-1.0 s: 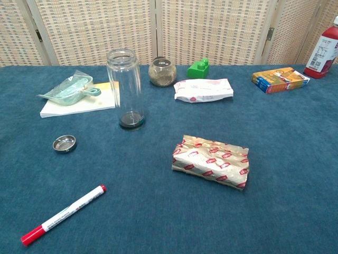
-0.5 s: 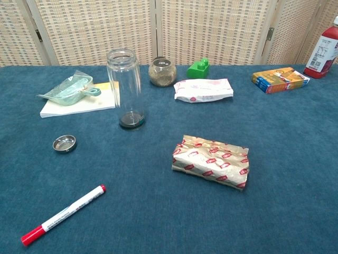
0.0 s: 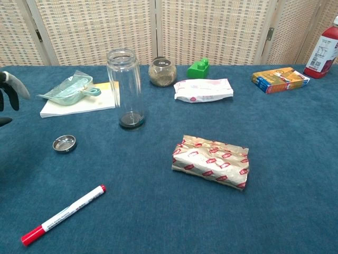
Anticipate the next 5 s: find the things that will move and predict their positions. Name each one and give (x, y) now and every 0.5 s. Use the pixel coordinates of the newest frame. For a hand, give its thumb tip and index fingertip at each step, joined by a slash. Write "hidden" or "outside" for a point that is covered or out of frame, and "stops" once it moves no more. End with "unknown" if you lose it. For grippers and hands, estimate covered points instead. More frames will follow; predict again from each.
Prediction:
small round metal tea strainer: (64, 144) (64, 144) (64, 144) (64, 144) (64, 144) (63, 138) (59, 111) (65, 67) (88, 36) (111, 43) (119, 51)
left robot hand: (11, 120)/(28, 97) (57, 138)/(68, 123) (67, 143)/(72, 133) (67, 144)/(67, 137) (67, 143)/(65, 138) (65, 136)/(63, 132) (58, 106)/(56, 102) (64, 60)/(61, 56) (88, 28)/(86, 23) (113, 35)/(110, 31) (119, 44)/(117, 40)

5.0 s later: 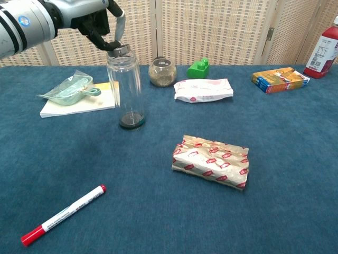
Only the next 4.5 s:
small round metal tea strainer: (119, 51) (120, 54) (121, 57) stops
left robot hand: (119, 44)/(117, 40) (119, 48)/(118, 44) (119, 49)/(121, 42) (110, 49)/(116, 36) (89, 46)/(99, 26) (59, 49)/(71, 24) (29, 60)/(41, 32) (10, 70)/(22, 42) outside outside

